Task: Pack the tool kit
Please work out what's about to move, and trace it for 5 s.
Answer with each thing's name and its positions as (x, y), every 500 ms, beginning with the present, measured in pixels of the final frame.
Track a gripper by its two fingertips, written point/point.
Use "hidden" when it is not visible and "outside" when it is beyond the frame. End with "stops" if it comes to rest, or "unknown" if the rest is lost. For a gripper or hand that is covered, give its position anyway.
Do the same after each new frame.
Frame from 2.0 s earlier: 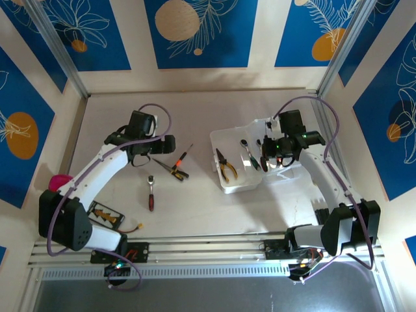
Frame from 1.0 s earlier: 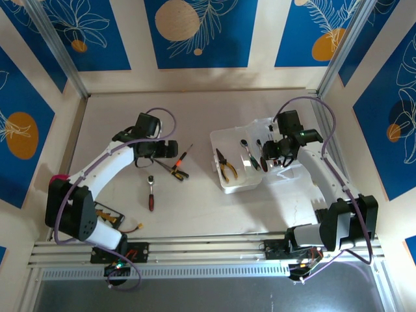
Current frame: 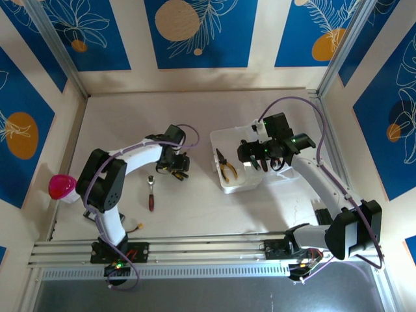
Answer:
black and yellow screwdriver: (172, 168) (173, 166) (175, 165) (176, 164) (175, 166) (171, 168) (172, 168) (174, 168) (182, 157) (192, 143) (202, 129)
orange and black screwdriver: (182, 157) (182, 157) (183, 156) (184, 154) (185, 153) stops
robot's left gripper: (168, 167)/(184, 168) (170, 170)/(182, 171) (173, 166)/(182, 167) (176, 164)/(180, 165) (174, 167)/(178, 167) (167, 168)/(175, 169) (171, 169)/(176, 170) (175, 169)/(175, 169) (175, 169)/(175, 169) (182, 155)/(182, 155) (202, 129)/(202, 129)
robot's right gripper: (243, 154)/(266, 150) (243, 157)/(264, 153) (243, 155)/(265, 152) (244, 155)/(265, 152) (244, 155)/(265, 152) (244, 155)/(265, 152) (244, 155)/(265, 152) (244, 155)/(265, 152) (244, 156)/(266, 152) (241, 155)/(262, 152) (215, 150)/(231, 147)

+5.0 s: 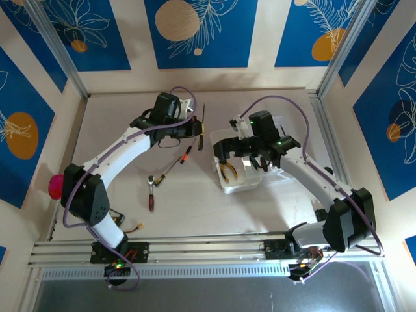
black and yellow screwdriver: (202, 129) (203, 126) (215, 126) (243, 132) (271, 138) (288, 142) stops
ratchet with red and black handle: (151, 193) (151, 193) (151, 193) (151, 193) (151, 193) (151, 193) (151, 193) (151, 193) (151, 193) (150, 193) (160, 179)
robot's left gripper: (202, 129)/(202, 129) (206, 127)/(206, 127) (203, 126)/(207, 125) (160, 125)/(182, 123) (149, 153)/(171, 153) (146, 163)/(168, 164) (141, 170)/(163, 169) (142, 174)/(160, 173) (143, 182)/(154, 181) (149, 182)/(151, 182) (150, 178)/(152, 178)
robot's right gripper: (215, 150)/(230, 146) (201, 139)/(209, 137) (203, 137)/(203, 136) (251, 134)/(251, 134) (290, 152)/(290, 152) (292, 151)/(292, 151) (286, 153)/(292, 153) (272, 147)/(296, 144) (257, 148)/(280, 144) (255, 148)/(278, 144) (253, 149)/(276, 145)

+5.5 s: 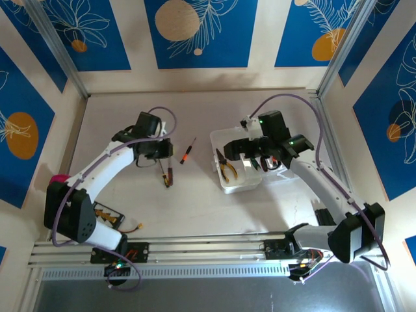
ratchet with red and black handle: (170, 165) (191, 148) (202, 141) (222, 142) (242, 151) (251, 160) stops
robot's left gripper: (168, 152)/(170, 152) (197, 130)/(198, 130) (201, 127)/(202, 126) (187, 129)/(204, 128) (159, 142)/(180, 139) (161, 146)/(181, 144) (161, 148)/(181, 146) stops
robot's right gripper: (227, 151)/(246, 146) (205, 158)/(219, 153) (199, 154)/(206, 152) (207, 152)/(208, 152) (250, 169)/(252, 169) (251, 172)/(254, 172) (251, 170)/(254, 169) (250, 171)/(252, 171) (252, 171)/(254, 171) (251, 170)/(255, 169) (242, 163)/(256, 160)

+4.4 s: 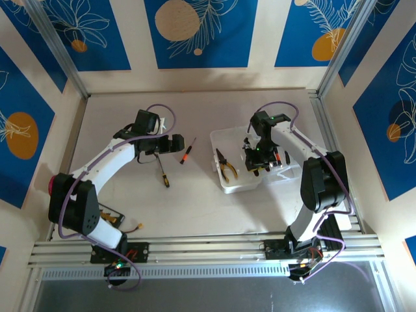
orange and black screwdriver: (188, 151) (188, 151) (188, 151) (188, 151) (188, 151) (195, 141) (211, 120) (215, 121) (218, 121) (266, 132) (271, 145)
robot's left gripper: (161, 148)/(181, 146) (161, 150)/(181, 147) (159, 155)/(180, 155) (180, 148)/(189, 151) (188, 149)/(190, 150) (192, 143)/(192, 143) (212, 119)/(212, 119) (216, 119)/(216, 119) (211, 123)/(219, 120) (158, 130)/(179, 128) (151, 156)/(172, 155)
robot's right gripper: (252, 171)/(255, 170) (244, 164)/(256, 161) (234, 162)/(256, 155) (233, 164)/(254, 157) (234, 164)/(255, 157) (233, 160)/(253, 154) (215, 142)/(225, 139) (212, 137)/(216, 136) (217, 137)/(218, 137) (265, 146)/(265, 146) (275, 156)/(276, 156)

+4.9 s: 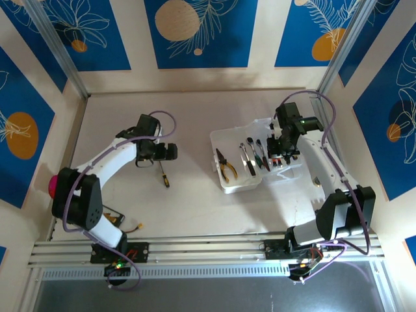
black and yellow screwdriver: (163, 172) (163, 172) (163, 172) (163, 172) (159, 172) (162, 171) (181, 138) (198, 133) (231, 128) (264, 127) (286, 140)
robot's left gripper: (151, 156)/(172, 155) (151, 155)/(173, 154) (152, 158)/(172, 157) (156, 167)/(167, 166) (160, 167)/(160, 167) (163, 165)/(163, 165) (182, 131)/(182, 131) (199, 125)/(199, 125) (196, 122)/(201, 121) (162, 128)/(183, 126) (161, 142)/(182, 140)
robot's right gripper: (276, 155)/(276, 155) (272, 159)/(273, 158) (269, 159)/(280, 157) (255, 155)/(276, 151) (254, 155)/(274, 151) (249, 156)/(272, 151) (218, 153)/(236, 149) (195, 145)/(207, 142) (196, 142)/(196, 142) (270, 143)/(272, 142) (287, 149)/(289, 149)

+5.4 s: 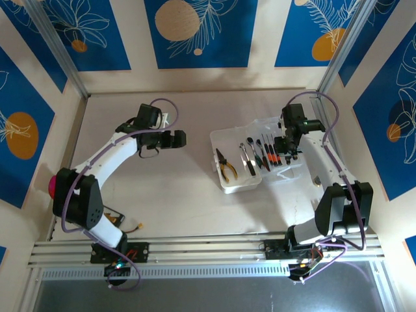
robot's left gripper: (163, 143)/(183, 142) (164, 143)/(184, 141) (164, 144)/(184, 142) (165, 144)/(185, 142) (172, 150)/(193, 150) (182, 151)/(202, 153) (189, 152)/(207, 153) (191, 153)/(209, 154) (193, 156)/(212, 156) (196, 155)/(214, 155) (197, 155)/(215, 155)
robot's right gripper: (286, 151)/(287, 151) (288, 152)/(289, 151) (286, 152)/(291, 151) (283, 151)/(292, 150) (287, 155)/(311, 164) (293, 174)/(303, 186) (292, 184)/(297, 195) (298, 176)/(302, 186) (300, 175)/(301, 178) (301, 174)/(301, 174) (304, 166)/(304, 166)

